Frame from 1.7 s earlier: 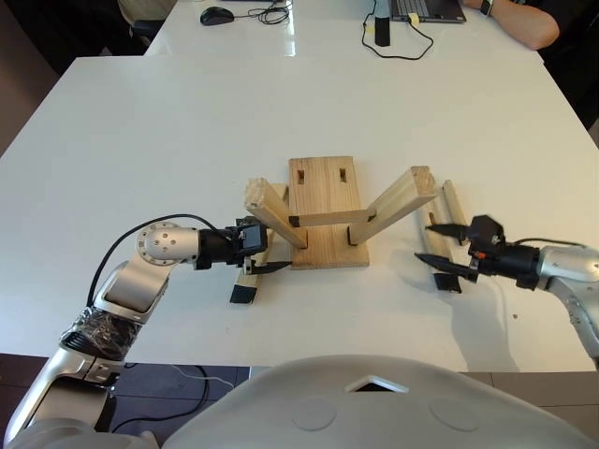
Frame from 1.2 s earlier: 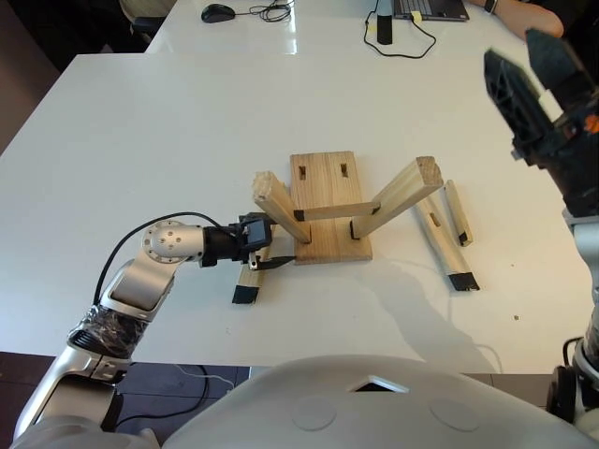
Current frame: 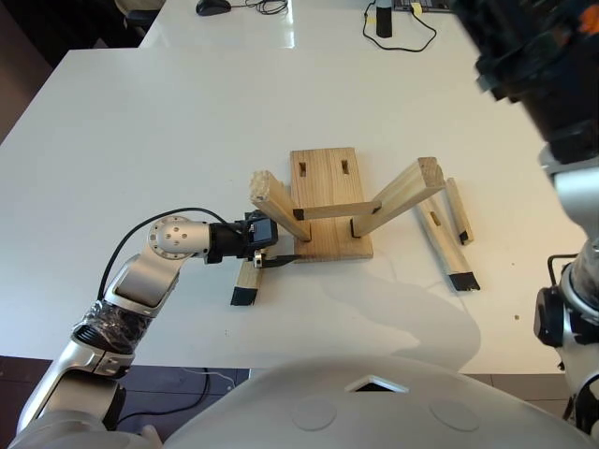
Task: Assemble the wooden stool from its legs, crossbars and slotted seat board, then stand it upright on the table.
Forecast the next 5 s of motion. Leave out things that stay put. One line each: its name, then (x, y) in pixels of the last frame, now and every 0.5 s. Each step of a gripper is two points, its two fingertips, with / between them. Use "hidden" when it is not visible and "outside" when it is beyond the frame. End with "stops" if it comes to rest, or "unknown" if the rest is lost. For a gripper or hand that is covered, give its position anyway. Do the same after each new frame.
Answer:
partly assembled wooden stool: (336, 205) (336, 205) (336, 205) (336, 205) (341, 204) (365, 208) (365, 208) (362, 214) (359, 219) (358, 223) (332, 211)
slotted wooden leg with black tip: (256, 243) (256, 243) (256, 243) (243, 232) (235, 224) (235, 224) (235, 224) (193, 253) (160, 278) (139, 297) (139, 297)
left gripper: (292, 216)/(302, 256) (288, 224)/(293, 264) (283, 232)/(284, 271) (273, 216)/(274, 255) (280, 198)/(289, 237) (325, 211)/(331, 255) (327, 210)/(330, 254) (332, 215)/(337, 256) (327, 212)/(334, 251) (308, 196)/(314, 236) (277, 155)/(289, 185)
right gripper: (487, 0)/(432, 0) (427, 68)/(388, 91) (367, 136)/(343, 182) (343, 214)/(328, 253) (361, 243)/(349, 270) (388, 251)/(377, 279) (387, 270)/(379, 301) (389, 256)/(378, 284) (397, 247)/(382, 273) (412, 249)/(394, 272) (367, 272)/(357, 301)

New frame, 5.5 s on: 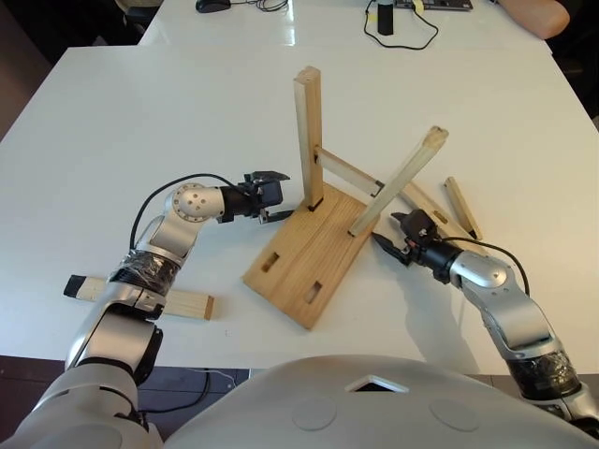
partly assembled wooden stool: (332, 208) (348, 196) stops
slotted wooden leg with black tip: (139, 297) (139, 297) (139, 297) (144, 287) (159, 259) (173, 232) (181, 222) stops
short wooden crossbar: (462, 208) (462, 208) (462, 208) (462, 208) (462, 208) (462, 208) (462, 208) (462, 208) (462, 208) (462, 208) (463, 185)
left gripper: (290, 178)/(296, 210) (292, 182)/(301, 213) (221, 198)/(225, 233) (133, 230)/(128, 270) (156, 237)/(148, 275) (178, 243)/(168, 280) (204, 270)/(186, 309) (263, 221)/(257, 255) (256, 215)/(259, 252) (267, 209)/(272, 245) (267, 182)/(277, 218)
right gripper: (390, 214)/(371, 233) (403, 189)/(380, 205) (422, 197)/(397, 213) (449, 212)/(420, 225) (447, 210)/(418, 223) (446, 209)/(416, 222) (440, 201)/(412, 215) (440, 201)/(412, 215) (516, 220)/(482, 233) (485, 225)/(466, 230) (481, 203)/(469, 208)

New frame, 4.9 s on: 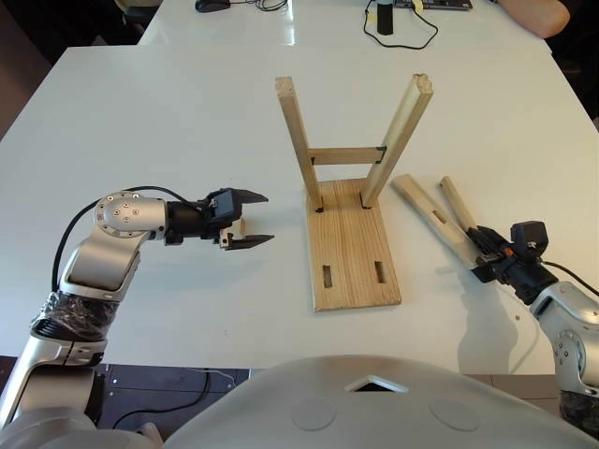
slotted wooden leg with black tip: (179, 222) (179, 222) (179, 222) (179, 222) (179, 222) (179, 222) (179, 222) (179, 222) (184, 229) (194, 242) (200, 250)
short wooden crossbar: (461, 208) (471, 92) (454, 26) (394, 31) (335, 37) (305, 52) (232, 29) (169, 88) (156, 164) (155, 200) (158, 220)
left gripper: (269, 199)/(275, 236) (262, 114)/(282, 149) (264, 54)/(291, 83) (278, 31)/(303, 49) (292, 9)/(315, 14) (311, 13)/(327, 20) (232, 9)/(244, 13) (174, 79)/(183, 89) (175, 155)/(180, 171) (177, 192)/(178, 208) (182, 212)/(180, 228)
right gripper: (477, 225)/(467, 229) (494, 115)/(479, 124) (482, 52)/(465, 64) (428, 60)/(414, 73) (374, 68)/(362, 82) (352, 82)/(340, 98) (381, 74)/(363, 93) (396, 68)/(376, 88) (394, 77)/(375, 96) (395, 88)/(376, 105) (398, 96)/(380, 113)

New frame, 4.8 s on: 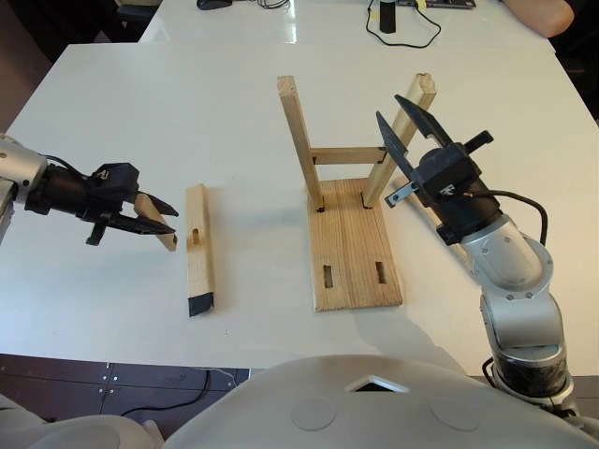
slotted wooden leg with black tip: (199, 250) (200, 249) (200, 249) (200, 249) (202, 250) (204, 249) (204, 249) (202, 250) (200, 252) (211, 243) (214, 241)
short wooden crossbar: (154, 222) (164, 218) (169, 216) (168, 218) (171, 221) (175, 220) (177, 219) (176, 220) (179, 224) (195, 215) (198, 212)
left gripper: (179, 215)/(176, 231) (186, 208)/(187, 223) (188, 202)/(191, 218) (185, 203)/(189, 218) (189, 208)/(192, 224) (193, 207)/(197, 223) (196, 207)/(199, 223) (196, 209)/(198, 225) (200, 214)/(202, 230) (216, 203)/(219, 219) (219, 198)/(223, 212)
right gripper: (395, 94)/(376, 111) (403, 99)/(384, 115) (407, 103)/(389, 118) (405, 104)/(388, 119) (405, 106)/(388, 121) (404, 106)/(387, 122) (403, 107)/(387, 122) (403, 109)/(387, 124) (401, 112)/(386, 127) (396, 119)/(382, 133) (398, 122)/(384, 136)

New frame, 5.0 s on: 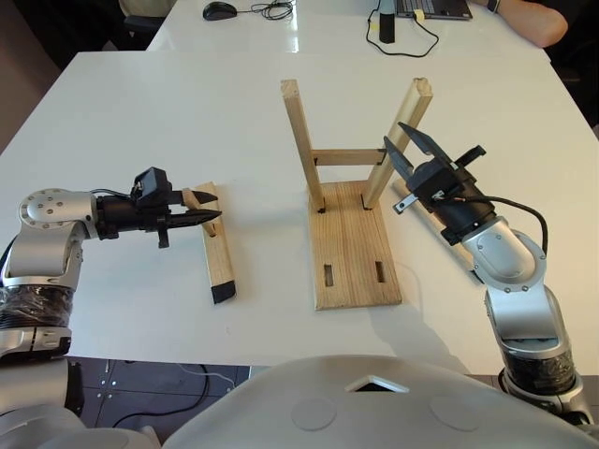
slotted wooden leg with black tip: (214, 241) (217, 241) (218, 238) (215, 231) (215, 231) (215, 231) (215, 231) (215, 231) (215, 232) (214, 230) (213, 226)
short wooden crossbar: (198, 212) (202, 212) (201, 212) (188, 207) (189, 207) (191, 206) (189, 207) (191, 207) (189, 208) (189, 206) (191, 199)
left gripper: (219, 198)/(223, 212) (222, 203)/(229, 220) (221, 193)/(233, 214) (208, 113)/(223, 140) (206, 105)/(223, 131) (208, 133)/(225, 156) (215, 119)/(230, 148) (249, 244)/(251, 277) (243, 250)/(241, 283) (233, 248)/(229, 280) (217, 235)/(216, 265)

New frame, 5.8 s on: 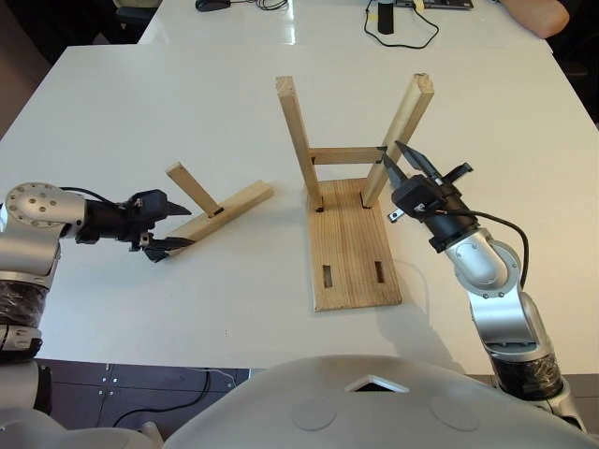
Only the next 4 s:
slotted wooden leg with black tip: (212, 220) (216, 216) (215, 166) (195, 5) (285, 2) (328, 3) (349, 8) (355, 12) (359, 13)
short wooden crossbar: (195, 189) (206, 186) (208, 168) hidden hidden hidden hidden hidden hidden
left gripper: (192, 213)/(196, 241) (195, 215)/(203, 233) (196, 168)/(212, 179) (180, 0)/(221, 0) (276, 0)/(328, 0) (323, 0)/(369, 0) (338, 0)/(370, 23) (342, 2)/(369, 33) (343, 5)/(368, 43)
right gripper: (395, 140)/(383, 153) (392, 143)/(380, 156) (420, 124)/(408, 134) (552, 33)/(546, 30) (463, 0)/(412, 0) (407, 0)/(360, 0) (388, 0)/(349, 0) (372, 0)/(348, 0) (367, 0)/(347, 0)

